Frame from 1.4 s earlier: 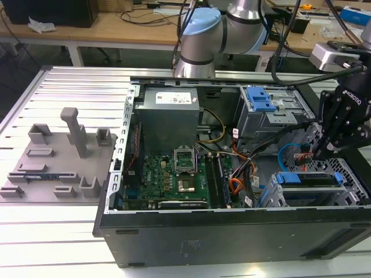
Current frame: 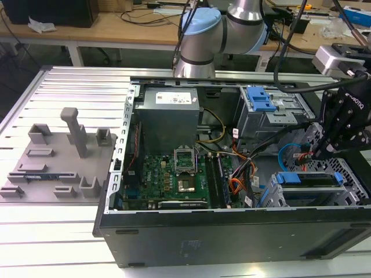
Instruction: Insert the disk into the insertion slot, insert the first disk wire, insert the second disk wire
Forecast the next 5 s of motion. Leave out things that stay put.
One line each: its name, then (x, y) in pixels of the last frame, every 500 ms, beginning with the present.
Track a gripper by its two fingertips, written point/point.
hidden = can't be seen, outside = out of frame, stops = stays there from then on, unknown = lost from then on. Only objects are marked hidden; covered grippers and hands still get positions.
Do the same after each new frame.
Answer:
gripper: (320, 154)/(322, 157) (322, 154)/(324, 157) (322, 154)/(323, 157) (322, 155)/(324, 158) (324, 158)/(325, 160) (324, 160)/(326, 163) (326, 163)/(328, 166) (326, 166)/(328, 169) stops

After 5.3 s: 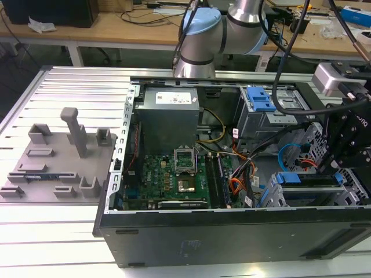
gripper: (326, 169)/(328, 172) (326, 170)/(327, 173) (325, 170)/(327, 173) (325, 171)/(326, 174) (324, 171)/(326, 174) (324, 171)/(326, 174) (323, 173)/(325, 177) (322, 171)/(326, 178) (327, 158)/(333, 167) (332, 147)/(338, 156) (332, 147)/(338, 156)

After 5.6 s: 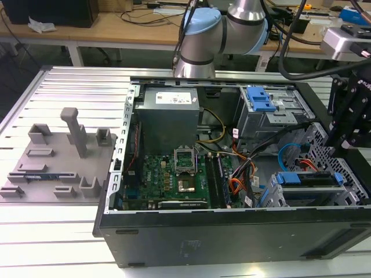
gripper: (332, 146)/(338, 156) (331, 146)/(338, 156) (326, 140)/(332, 149) (321, 137)/(327, 145) (317, 141)/(324, 149) (312, 142)/(319, 149) (309, 143)/(317, 150) (306, 145)/(313, 152) (304, 146)/(311, 153) stops

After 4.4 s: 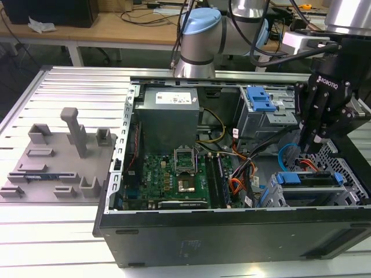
gripper: (304, 146)/(311, 153) (304, 146)/(311, 153) (306, 148)/(309, 150) (306, 148)/(309, 150) (307, 148)/(309, 150) (306, 147)/(308, 149) (304, 147)/(306, 150) (306, 149)/(308, 151) (307, 148)/(309, 151) (305, 145)/(306, 148) (310, 151)/(312, 154)

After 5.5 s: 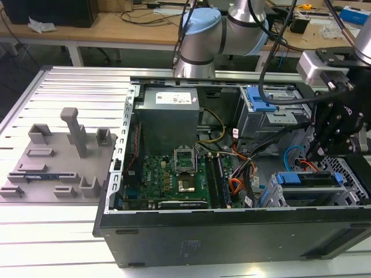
gripper: (314, 157)/(315, 160) (314, 161)/(315, 164) (315, 162)/(316, 165) (315, 162)/(316, 165) (315, 164)/(317, 168) (316, 166)/(317, 169) (316, 168)/(317, 171) (316, 168)/(317, 171) (315, 170)/(317, 174) (314, 172)/(315, 175) (311, 169)/(314, 176)

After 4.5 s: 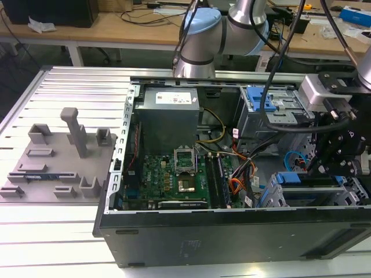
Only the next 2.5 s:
gripper: (314, 172)/(315, 175) (311, 169)/(314, 176) (316, 158)/(321, 169) (324, 155)/(324, 156) stops

